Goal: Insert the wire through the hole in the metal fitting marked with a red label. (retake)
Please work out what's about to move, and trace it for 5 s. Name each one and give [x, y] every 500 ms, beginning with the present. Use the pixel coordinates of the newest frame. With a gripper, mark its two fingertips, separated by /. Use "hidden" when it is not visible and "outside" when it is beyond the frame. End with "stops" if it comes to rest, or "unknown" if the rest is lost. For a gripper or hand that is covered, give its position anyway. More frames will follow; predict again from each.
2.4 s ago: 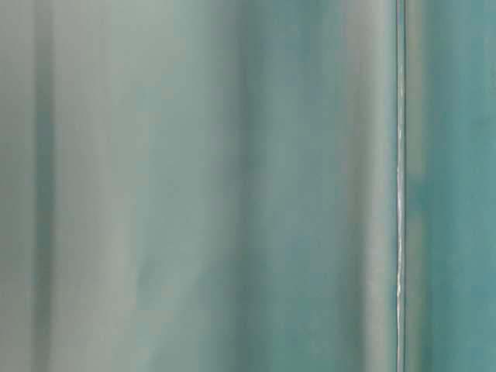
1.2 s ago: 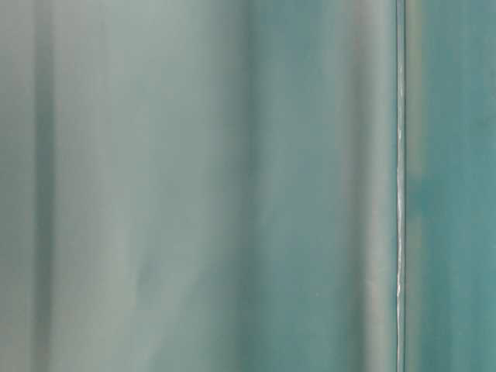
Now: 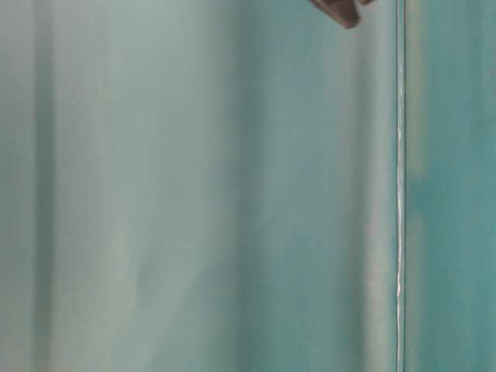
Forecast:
right gripper: [353, 26]/[367, 2] [432, 40]/[462, 14] outside outside outside outside outside outside outside [446, 89]/[454, 81] [440, 93]/[449, 84]
left gripper: outside [450, 363]/[481, 370] [457, 358]/[486, 370] [465, 352]/[492, 370] [470, 348]/[494, 370] [470, 348]/[494, 370] [470, 348]/[494, 370] [466, 343]/[494, 367] [449, 342]/[478, 366] [431, 341]/[460, 365] [436, 347]/[465, 370]

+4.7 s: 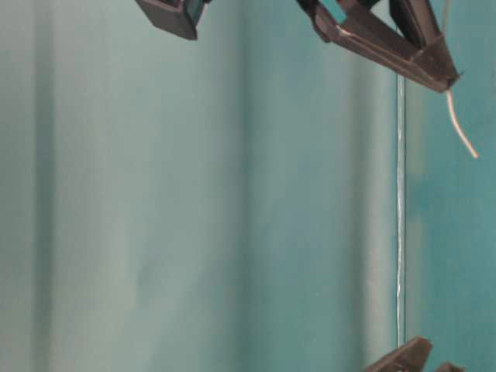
thin white wire: [449, 87] [440, 91] [479, 97] [492, 116] hidden hidden hidden hidden hidden hidden hidden
right gripper: [446, 89]/[454, 81] [436, 95]/[446, 85] [475, 98]/[487, 90] [488, 92]/[494, 85] outside outside outside outside outside outside outside
left gripper: [425, 340]/[454, 365] [442, 350]/[470, 370] outside outside outside outside outside outside outside outside outside

